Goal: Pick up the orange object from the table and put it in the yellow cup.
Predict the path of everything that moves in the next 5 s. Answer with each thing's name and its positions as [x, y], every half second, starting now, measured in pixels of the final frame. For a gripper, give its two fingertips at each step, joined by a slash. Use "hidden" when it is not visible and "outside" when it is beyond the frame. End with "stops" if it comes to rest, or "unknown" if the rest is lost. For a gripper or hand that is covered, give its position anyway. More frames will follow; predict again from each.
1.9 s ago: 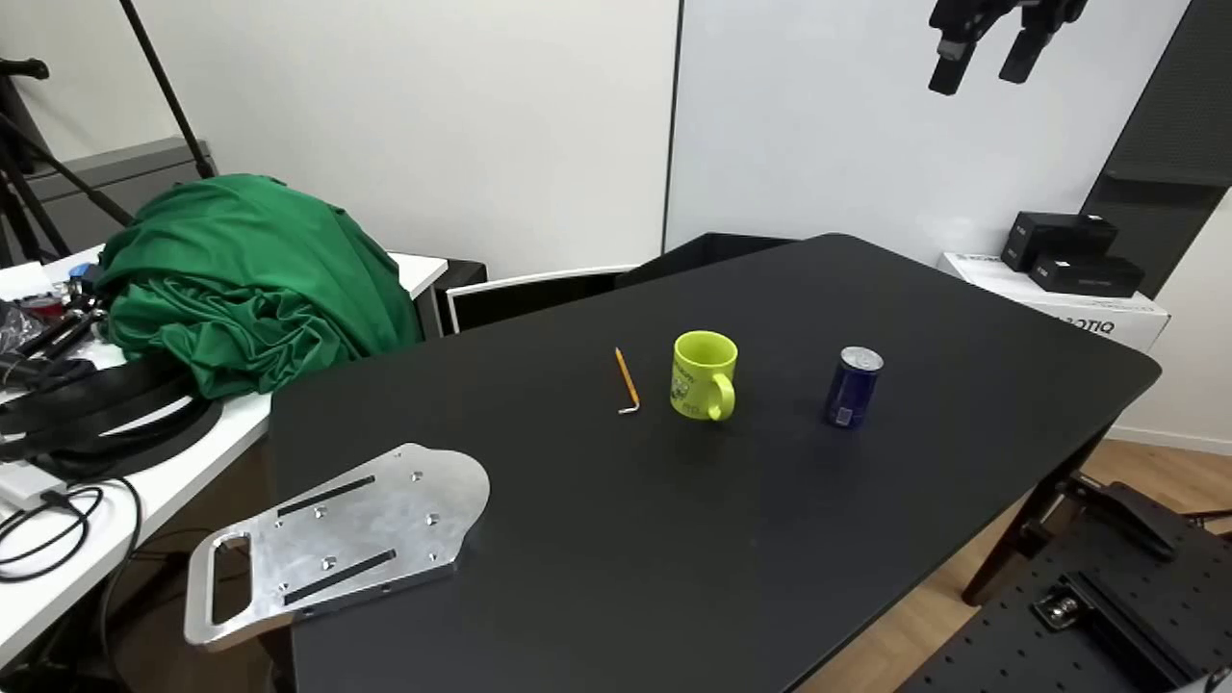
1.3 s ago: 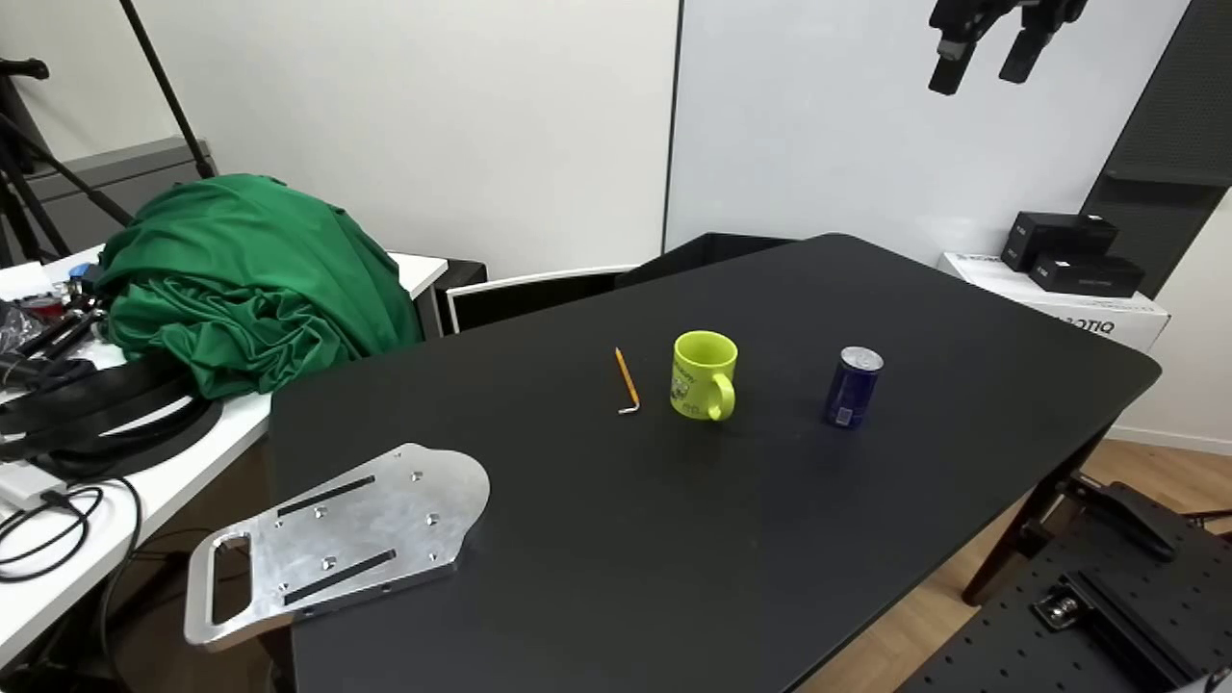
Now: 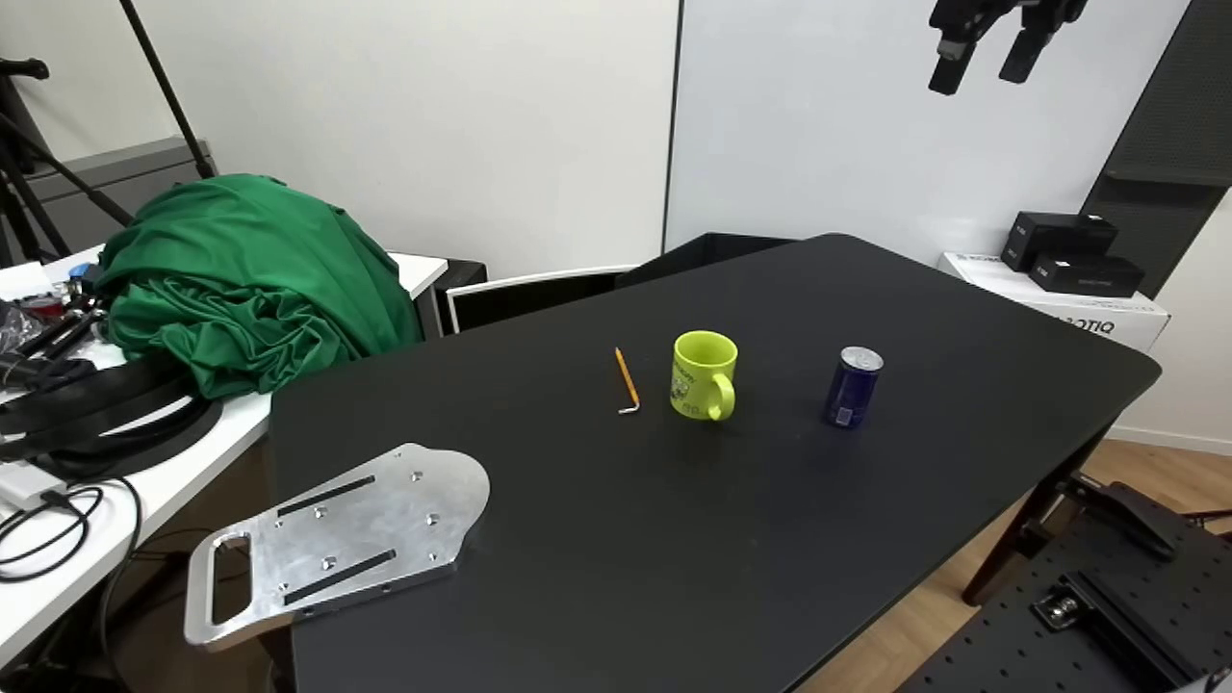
gripper: [1007, 76]/[943, 87] [991, 75]/[929, 87] [882, 55]/[824, 70] [771, 79]/[711, 88] [685, 122]/[623, 115] [647, 183]/[586, 178] [653, 190]/[592, 187] [678, 270]/[622, 271] [663, 307]/[608, 302] [660, 326]/[605, 321] [659, 337]/[604, 333]

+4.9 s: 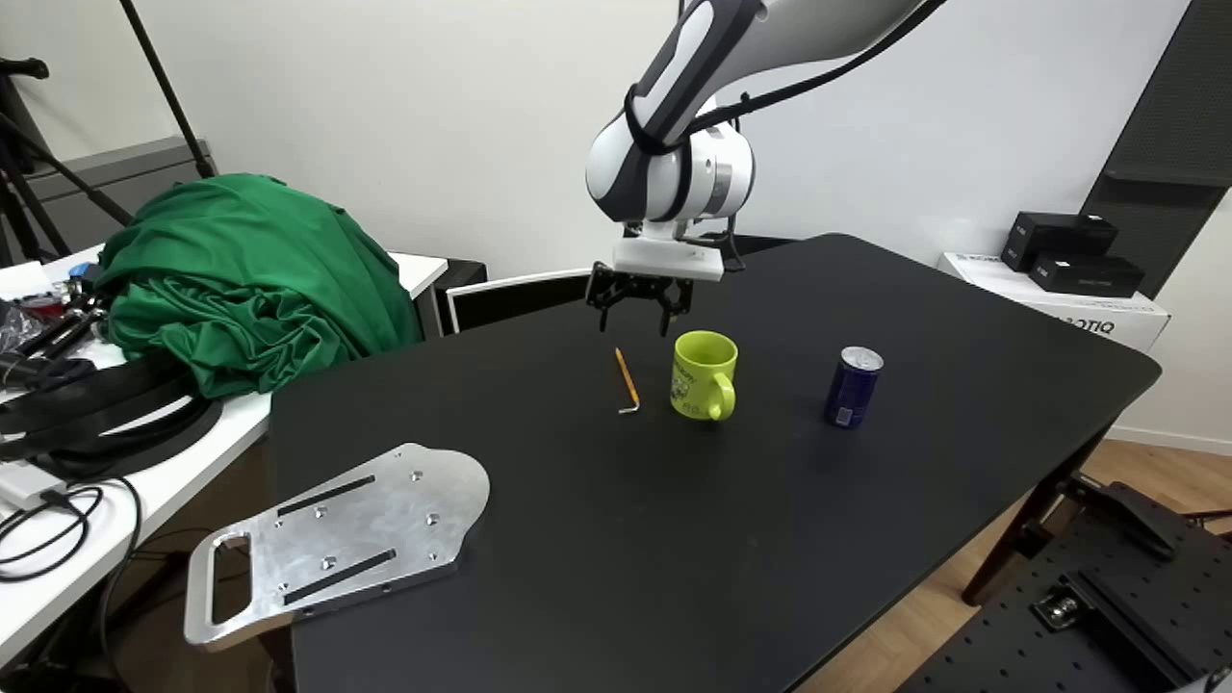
orange hex key: [628, 381] [628, 381] [628, 381] [628, 381] [626, 380] [624, 377] [628, 346] [632, 314] [640, 288] [671, 295] [694, 301]
gripper: [659, 332]/[605, 328] [651, 353]/[597, 353] [650, 359]/[597, 359] [645, 368]/[604, 369] [631, 365]/[618, 365] [624, 359]/[619, 359] [624, 329]/[619, 329] [634, 285]/[628, 284] [644, 270]/[639, 269] [688, 293]/[682, 293] [699, 302]/[693, 301]

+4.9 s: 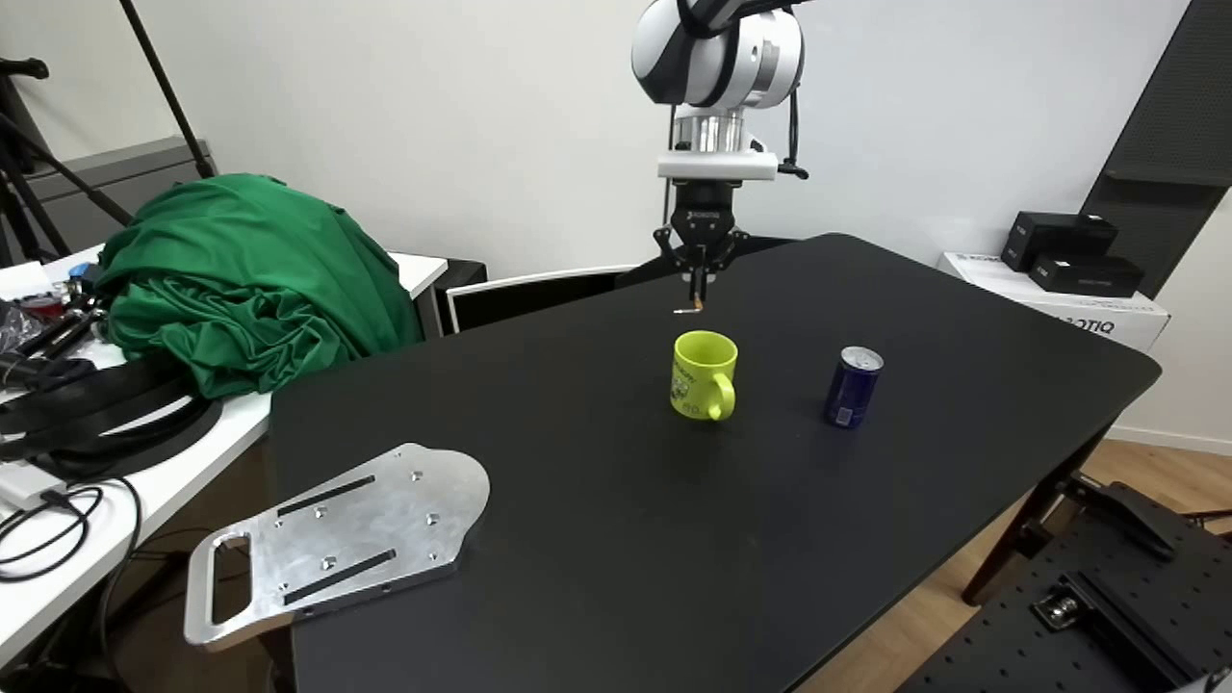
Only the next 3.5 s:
orange hex key: [695, 300] [693, 306] [694, 312] [696, 318] [694, 324] [693, 335] [694, 349] [695, 363]
gripper: [700, 299]/[694, 299] [698, 313]/[692, 313] [702, 323]/[695, 322] [704, 331]/[698, 329] [698, 338]/[693, 336] [702, 345]/[696, 343] [704, 351]/[699, 348] [715, 353]/[691, 342]

